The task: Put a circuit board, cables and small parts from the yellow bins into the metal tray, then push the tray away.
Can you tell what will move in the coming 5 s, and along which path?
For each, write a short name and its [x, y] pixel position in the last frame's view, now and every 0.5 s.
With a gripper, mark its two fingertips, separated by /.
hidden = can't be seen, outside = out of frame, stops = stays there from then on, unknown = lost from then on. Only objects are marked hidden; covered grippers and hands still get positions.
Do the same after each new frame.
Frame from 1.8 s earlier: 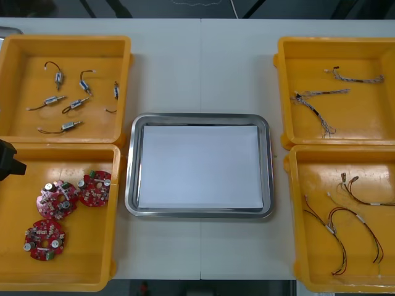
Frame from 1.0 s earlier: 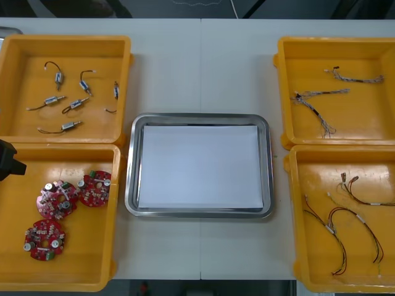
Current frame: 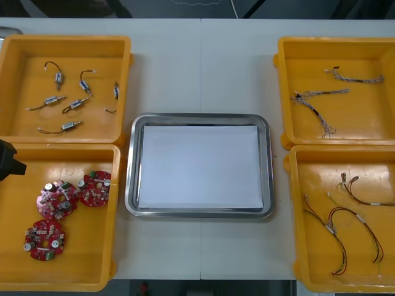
robot's left gripper: [22, 171]/outside [22, 171]/outside [22, 171]/outside [22, 171]/outside [31, 175]/[8, 176] [39, 186]/[17, 187] [53, 214]/[32, 215] [60, 228]/[39, 228] [71, 238]/[51, 236] [75, 239]/[56, 238] [73, 239]/[55, 237]
robot's right gripper: outside outside outside outside [394, 171]/outside [389, 175]/outside [384, 181]/outside [383, 174]/[393, 195] [368, 183]/[375, 203] [360, 187]/[366, 206] [359, 192]/[364, 212]

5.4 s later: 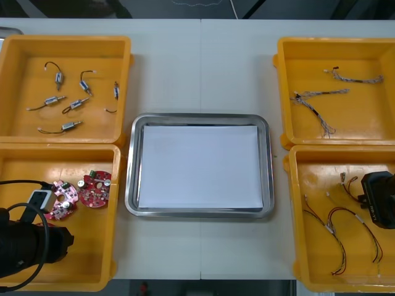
red round circuit board: [45, 242] [45, 243] [41, 234] [31, 212] [33, 192] [80, 182] [126, 171] [155, 172] [166, 177] [167, 179] [169, 181]
red, black and yellow cable: [370, 197] [383, 196] [391, 194] [393, 189] [393, 184] [386, 179] [378, 174] [375, 172] [376, 172] [378, 171] [380, 170]
robot's left gripper: [70, 240]/[52, 238] [61, 244]/[55, 243] [53, 249]/[46, 248] [36, 229]/[29, 228] [47, 188]/[40, 186] [92, 177]/[86, 174] [139, 175]/[134, 171] [178, 182]/[174, 178] [180, 188]/[175, 184] [184, 194]/[179, 190] [187, 195]/[173, 183]
robot's right gripper: [361, 202]/[361, 204] [368, 205]/[368, 205] outside outside outside outside [393, 185]/[394, 185] [390, 182]/[390, 182] [390, 182]/[391, 182] [394, 179]/[394, 179] outside

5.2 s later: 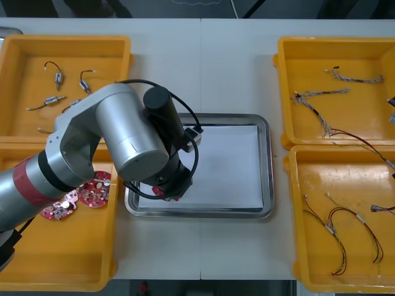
red, black and yellow cable: [381, 170] [359, 162] [312, 168] [267, 175] [235, 184] [228, 187] [224, 191] stops
robot's left gripper: [182, 189]/[167, 177] [159, 149]/[140, 141] [121, 109]/[100, 105] [69, 90]/[45, 91] [43, 101]/[20, 98] [41, 100]/[23, 93] [43, 91]/[27, 82] [45, 97]/[31, 86] [59, 105]/[45, 94] [63, 104]/[50, 93] [63, 109]/[50, 98]
robot's right gripper: outside [375, 168]/[375, 168] [325, 172]/[325, 172] [283, 173]/[283, 172] [253, 173]/[253, 172] [240, 180]/[240, 179] [228, 183]/[228, 183] [232, 191]/[231, 173] [239, 185]/[238, 164] [257, 145]/[261, 121] [296, 115]/[310, 94]

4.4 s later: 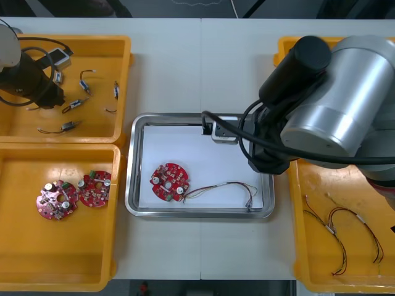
small silver solenoid with wire: [49, 102] hidden [52, 105] [46, 104] [27, 90] [64, 98] [101, 107] [141, 131] [147, 141] stops
robot's left gripper: [63, 103]/[50, 92] [63, 109]/[50, 98] [59, 106]/[54, 103] [52, 105]/[47, 101] [36, 92]/[31, 88] [49, 94]/[42, 92] [109, 107]/[103, 103] [143, 128]/[137, 125] [154, 140]/[148, 137] [155, 143]/[150, 140] [162, 145]/[145, 137]
robot's right gripper: [255, 156]/[257, 133] [283, 118]/[295, 96] [349, 109]/[371, 95] [382, 110]/outside [392, 96]/outside [393, 81]/outside [383, 63]/outside [373, 47]/[392, 57] [367, 50]/[378, 66] [360, 55]/[366, 71] [359, 56]/[364, 71]

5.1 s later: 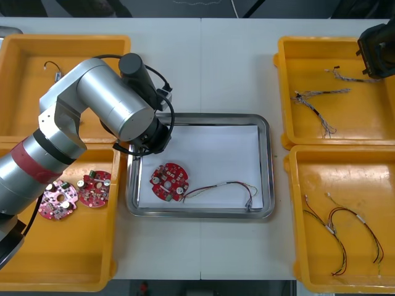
robot's left gripper: [162, 145]/[145, 137] [157, 135]/[139, 128] [133, 115]/[113, 110] [95, 99]/[73, 99] [74, 87]/[53, 89] [68, 83]/[49, 88] [64, 83]/[46, 85] [67, 80]/[49, 82] [72, 79]/[55, 82] [69, 84]/[63, 84] [62, 83]/[56, 83]
robot's right gripper: [357, 57]/[362, 73] [347, 77]/[351, 92] [348, 76]/[351, 91] [349, 73]/[354, 88] [357, 50]/[366, 65] [356, 46]/[372, 54] [348, 63]/[365, 67] [331, 69]/[347, 74] [329, 66]/[344, 70] [327, 67]/[342, 71] [331, 74]/[336, 75]

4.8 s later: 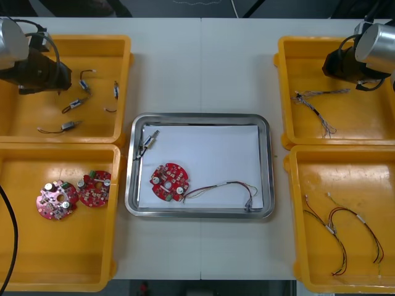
small silver solenoid with wire: [58, 80] [58, 83] [59, 86] [60, 88] [65, 89] [70, 90] [73, 90] [72, 89] stops
grey twisted wire bundle: [353, 78] [359, 78] [364, 79] [369, 80] [371, 83] [373, 86] [370, 92] [358, 101] [350, 105] stops
robot's left gripper: [66, 86]/[61, 87] [59, 85]/[52, 84] [60, 89]/[53, 88] [72, 98]/[65, 97] [82, 96]/[75, 96] [82, 97]/[75, 96] [82, 97]/[75, 96] [81, 95]/[74, 94] stops
robot's right gripper: [326, 71]/[341, 75] [330, 74]/[331, 75] [346, 79]/[347, 80] [359, 73]/[360, 74] [359, 76]/[361, 76] [372, 75]/[373, 76] [363, 84]/[364, 85] [352, 93]/[355, 94] [346, 90]/[363, 99] [356, 85]/[369, 100] [351, 84]/[361, 99]

